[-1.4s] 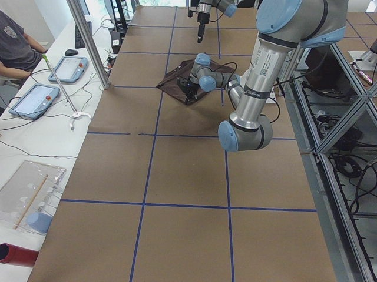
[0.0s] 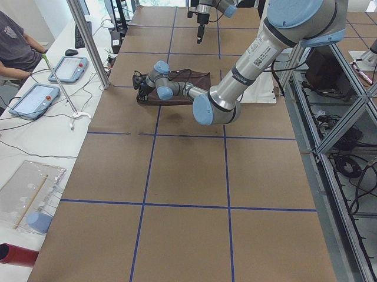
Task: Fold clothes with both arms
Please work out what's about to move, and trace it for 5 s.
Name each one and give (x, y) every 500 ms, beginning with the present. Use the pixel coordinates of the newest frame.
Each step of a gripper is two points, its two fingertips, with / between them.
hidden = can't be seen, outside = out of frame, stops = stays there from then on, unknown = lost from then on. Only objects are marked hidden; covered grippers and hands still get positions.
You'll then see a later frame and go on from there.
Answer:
robot's left gripper: (138, 100)/(138, 99) (138, 100)/(137, 92) (141, 93)/(141, 82) (153, 90)/(153, 79) (159, 85)/(159, 73) (160, 86)/(160, 74) (160, 87)/(160, 75) (160, 87)/(160, 75) (161, 86)/(160, 74) (163, 85)/(162, 73) (167, 88)/(166, 76)
robot's right gripper: (199, 45)/(200, 43) (198, 47)/(200, 45) (197, 52)/(197, 48) (197, 66)/(196, 59) (200, 76)/(200, 67) (203, 79)/(202, 70) (204, 79)/(202, 69) (203, 78)/(202, 68) (201, 75)/(199, 65) (199, 70)/(197, 60) (195, 65)/(193, 56)

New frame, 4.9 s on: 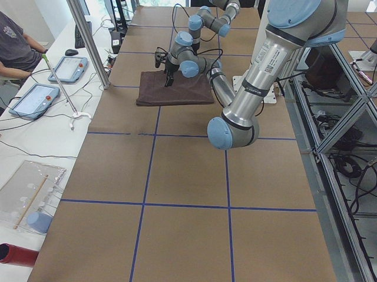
robot's left gripper: (165, 86)/(164, 74) (190, 96)/(186, 84) (211, 100)/(204, 91) (212, 103)/(206, 95) (212, 104)/(206, 96) (210, 103)/(207, 99) (209, 101)/(209, 100) (211, 97)/(211, 97) stops
robot's right gripper: (195, 66)/(194, 56) (193, 60)/(191, 53) (192, 55)/(191, 49) (192, 54)/(191, 48) (191, 53)/(191, 47) (191, 52)/(190, 46) (190, 51)/(190, 45) (192, 54)/(194, 49) (200, 67)/(206, 63) (202, 75)/(209, 71) (202, 78)/(210, 73)

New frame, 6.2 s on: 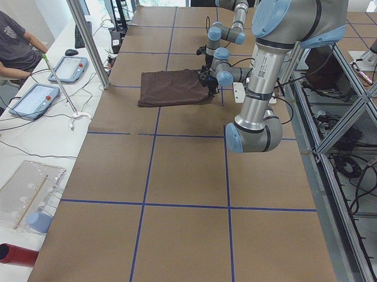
dark brown garment: (176, 88) (176, 88) (176, 88) (176, 88) (176, 88) (176, 88) (181, 88) (184, 89) (182, 90) (181, 90) (177, 91)
robot's left gripper: (210, 96)/(210, 96) (210, 96)/(209, 96) (209, 96)/(209, 96) (209, 96)/(209, 96) (209, 96)/(209, 96) (209, 96)/(209, 96) (212, 96)/(211, 95) (223, 95)/(223, 95) (221, 91)/(221, 91) (199, 87)/(199, 87) (177, 91)/(177, 90)
robot's right gripper: (205, 79)/(212, 73) (205, 79)/(212, 74) (206, 79)/(211, 75) (206, 79)/(210, 75) (206, 77)/(207, 77) (206, 77)/(206, 77) (208, 75)/(208, 75) (216, 73)/(216, 73) (213, 72)/(213, 72) (195, 67)/(196, 67) (173, 71)/(174, 71)

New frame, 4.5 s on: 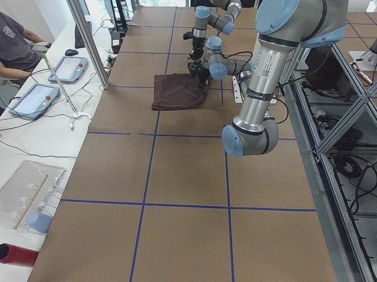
dark brown garment: (181, 90) (177, 91) (173, 92) (171, 91) (170, 91) (168, 90) (168, 90) (167, 91) (164, 93) (160, 95) (159, 96)
robot's left gripper: (199, 87)/(199, 87) (177, 91)/(177, 91) (163, 92)/(163, 92) (135, 103)/(133, 98) (132, 103)/(130, 91) (145, 100)/(143, 90) (146, 100)/(146, 95) (149, 100)/(148, 96) (148, 97)/(148, 97) (137, 100)/(137, 100) (133, 104)/(133, 104)
robot's right gripper: (195, 67)/(195, 67) (173, 71)/(173, 71) (161, 75)/(161, 75) (148, 75)/(153, 73) (143, 70)/(151, 66) (140, 62)/(148, 60) stops

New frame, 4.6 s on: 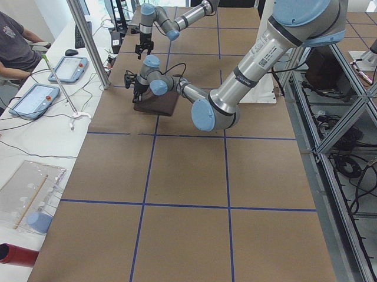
robot's left gripper: (134, 102)/(134, 102) (133, 105)/(133, 102) (135, 102)/(133, 91) (136, 99)/(135, 88) stops
robot's right gripper: (140, 61)/(149, 58) (140, 60)/(149, 57) (149, 68)/(155, 64) (156, 77)/(158, 71) (159, 80)/(159, 75) (159, 82)/(158, 77) (158, 84)/(158, 80) (158, 84)/(158, 82) (156, 81)/(156, 81) (149, 75)/(149, 74) (147, 74)/(147, 70)

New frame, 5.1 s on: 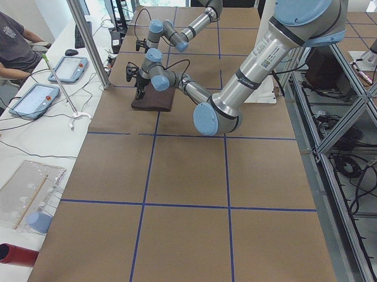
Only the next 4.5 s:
robot's left gripper: (137, 100)/(136, 88) (139, 106)/(140, 93) (136, 125)/(142, 112) (134, 163)/(146, 148) (152, 195)/(163, 176) (158, 208)/(167, 188) (159, 208)/(167, 189) (159, 208)/(167, 189) (159, 207)/(167, 187) (160, 206)/(167, 186)
robot's right gripper: (147, 73)/(147, 69) (149, 51)/(149, 44) (161, 15)/(158, 9) outside outside (189, 1)/outside (190, 1)/outside (189, 2)/outside (186, 7)/(187, 2) (187, 9)/(188, 6)

